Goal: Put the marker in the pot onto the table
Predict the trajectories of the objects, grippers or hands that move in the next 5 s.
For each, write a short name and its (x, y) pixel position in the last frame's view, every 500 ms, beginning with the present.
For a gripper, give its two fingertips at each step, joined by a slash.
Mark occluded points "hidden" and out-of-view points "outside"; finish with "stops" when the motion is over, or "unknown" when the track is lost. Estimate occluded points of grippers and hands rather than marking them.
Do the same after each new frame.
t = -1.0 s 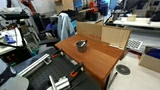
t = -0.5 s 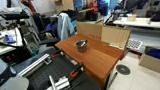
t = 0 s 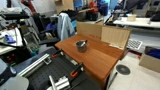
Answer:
black and white marker: (83, 44) (83, 44) (83, 44) (83, 44) (83, 44) (83, 44) (83, 44) (83, 44) (83, 43) (83, 42) (85, 34)
gripper: outside (45, 0)/outside (57, 12)/(53, 10) (69, 25)/(64, 21) (77, 33)/(74, 29) (84, 38)/(81, 34) (87, 41)/(84, 38) (88, 43)/(85, 40) (88, 42)/(87, 41) (88, 41)/(87, 40) (91, 31)/(90, 30)

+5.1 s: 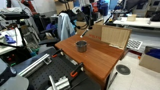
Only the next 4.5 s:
black and white marker: (85, 32) (94, 34) (98, 40) (101, 46) (104, 53) (106, 56) (108, 58) (107, 57) (106, 55) (104, 54)
gripper: (91, 29)/(91, 29) (101, 30)/(100, 29) (106, 42)/(105, 42) (109, 49)/(107, 48) (112, 51)/(109, 50) (115, 50)/(108, 49) (116, 49)/(108, 47) (114, 41)/(106, 39) (108, 32)/(100, 29) (107, 32)/(98, 29)

